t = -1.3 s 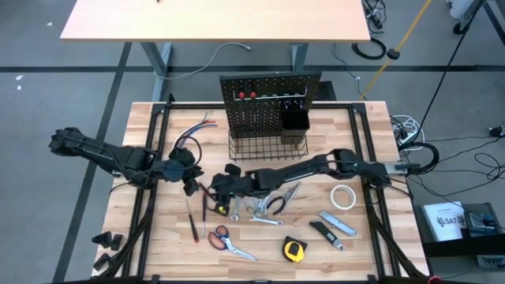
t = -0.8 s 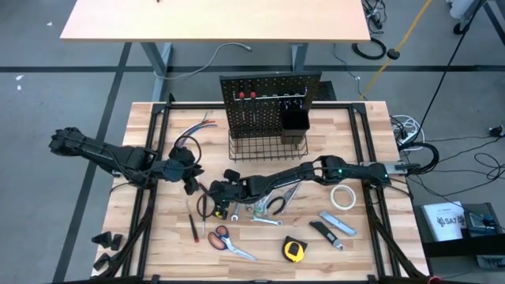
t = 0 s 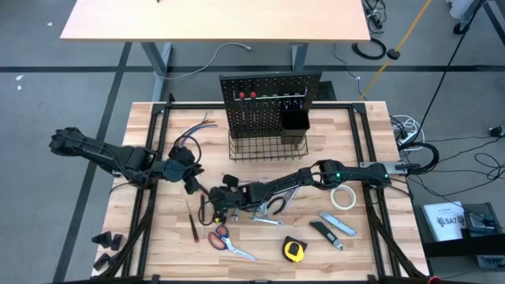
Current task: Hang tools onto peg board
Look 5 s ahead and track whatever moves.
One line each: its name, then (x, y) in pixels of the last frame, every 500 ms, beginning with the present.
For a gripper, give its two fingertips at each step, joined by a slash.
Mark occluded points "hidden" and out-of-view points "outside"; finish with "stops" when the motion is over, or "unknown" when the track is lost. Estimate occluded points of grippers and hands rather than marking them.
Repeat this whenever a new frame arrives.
silver wrench: (238, 204) (239, 204) (240, 204) (241, 204) (241, 207) (241, 207) hidden hidden hidden (249, 217) (249, 217)
robot's left gripper: (201, 166)/(204, 170) (201, 166)/(204, 170) (201, 166)/(204, 170) (201, 166)/(204, 170) (201, 166)/(204, 170) (201, 166)/(204, 170) (208, 171)/(209, 176) (213, 179)/(214, 184) (213, 178)/(214, 184) (214, 178)/(214, 184) (216, 166)/(216, 172)
robot's right gripper: (213, 201)/(214, 195) (233, 193)/(233, 192) (234, 196)/(235, 192) (217, 195)/(219, 187) (219, 205)/(221, 197) (219, 198)/(219, 190) (221, 226)/(219, 217) (222, 226)/(219, 218) (225, 220)/(222, 214) (222, 210)/(222, 210) (224, 189)/(224, 188)

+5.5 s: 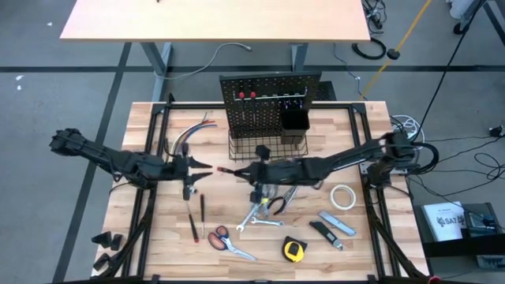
black screwdriver with red cap: (238, 174) (239, 176) (240, 178) (240, 178) (240, 178) (242, 178) (244, 177) (244, 177) (247, 172) (264, 145) (270, 124)
robot's left gripper: (213, 167)/(213, 174) (222, 176)/(221, 183) (227, 173)/(226, 180) (235, 174)/(235, 181) (238, 177)/(238, 180) (242, 170)/(242, 173) (244, 172)/(244, 174) (244, 171)/(244, 174) (239, 161)/(241, 174) (230, 157)/(231, 170) (230, 156)/(231, 170)
robot's right gripper: (236, 172)/(236, 172) (236, 177)/(236, 176) (236, 177)/(236, 176) (236, 177)/(236, 176) (236, 179)/(236, 176) (238, 179)/(238, 172) (239, 178)/(239, 171) (239, 174)/(239, 173) (241, 167)/(241, 167) (263, 138)/(263, 137) (268, 114)/(268, 113)

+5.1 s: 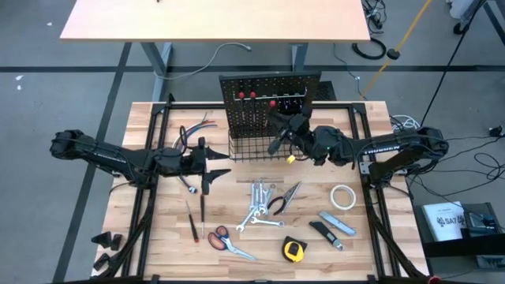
black screwdriver with red cap: (271, 120) (268, 110) (266, 103) (267, 104) (267, 104) (267, 106) (267, 107) (266, 109) stops
robot's right gripper: (268, 112)/(269, 111) (266, 102)/(266, 102) (266, 96)/(266, 95) (265, 96)/(268, 94) (265, 96)/(268, 94) (265, 96)/(267, 94) (265, 96)/(269, 93) (264, 96)/(269, 92) (266, 101)/(271, 96) (268, 108)/(272, 104) (265, 102)/(265, 102)

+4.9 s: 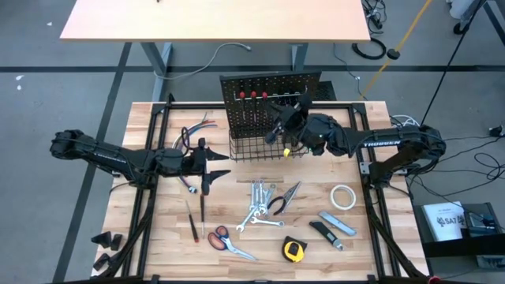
black screwdriver with red cap: (203, 214) (203, 214) (203, 214) (203, 214) (203, 214) (203, 214) hidden hidden hidden (240, 188) (244, 186)
black screwdriver with red cap: (193, 223) (193, 223) (193, 223) (193, 223) (193, 223) (193, 223) (181, 223) (166, 214) (163, 211) stops
robot's left gripper: (229, 157)/(231, 170) (229, 159)/(230, 172) (216, 165)/(218, 178) (202, 194)/(208, 203) (198, 200)/(205, 208) (201, 201)/(208, 208) (204, 199)/(208, 204) (217, 196)/(218, 198) (242, 188)/(242, 192) (244, 183)/(244, 187) (247, 180)/(247, 184)
robot's right gripper: (266, 102)/(266, 102) (266, 101)/(266, 101) (270, 154)/(270, 154) (261, 186)/(261, 186) (260, 191)/(260, 191) (260, 191)/(260, 191) (264, 188)/(264, 188) (273, 182)/(273, 182) (268, 191)/(268, 191) (256, 200)/(255, 189) (252, 194)/(250, 183)

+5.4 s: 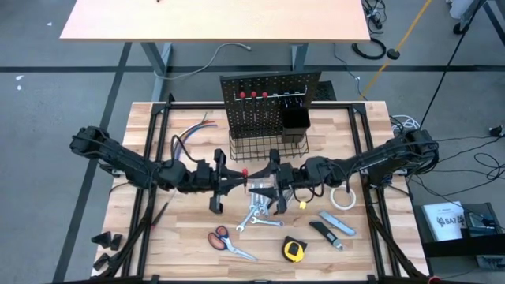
black screwdriver with red cap: (245, 180) (247, 180) (250, 180) (262, 160) (274, 140) (281, 123) (279, 110) (277, 100) (277, 102) (278, 105) (277, 107)
robot's left gripper: (247, 176)/(247, 179) (252, 175)/(252, 178) (252, 175)/(252, 178) (253, 173)/(254, 178) (242, 165)/(244, 173) (225, 153)/(227, 160) stops
robot's right gripper: (249, 188)/(248, 176) (248, 186)/(247, 176) (247, 182)/(247, 178) (249, 177)/(249, 176) (269, 151)/(270, 150) (275, 107)/(276, 106) (275, 96)/(276, 96) (276, 94)/(277, 94) (274, 95)/(275, 94) (272, 97)/(278, 92) (281, 96)/(290, 90)

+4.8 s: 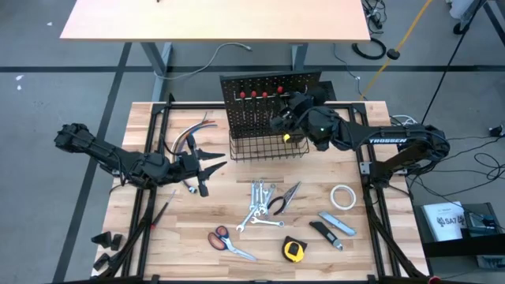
black screwdriver with red cap: (163, 211) (163, 211) (163, 211) (163, 211) (163, 211) (163, 211) (163, 211) (165, 211) (166, 211) (177, 216) (223, 217)
robot's left gripper: (225, 154)/(227, 161) (225, 154)/(227, 161) (225, 155)/(227, 162) (223, 168)/(224, 174) (196, 186)/(199, 190) (178, 197)/(182, 200) (171, 195)/(175, 199) (168, 198)/(172, 201) (172, 200)/(174, 202) (184, 206)/(184, 207) (230, 211)/(230, 212)
robot's right gripper: (279, 94)/(287, 89) (282, 101)/(292, 94) (281, 129)/(288, 120) (270, 177)/(273, 167) (261, 196)/(261, 186) (261, 198)/(261, 188) (261, 198)/(261, 187) (261, 198)/(261, 187) (261, 198)/(261, 187) (261, 198)/(261, 187) (262, 202)/(261, 191)

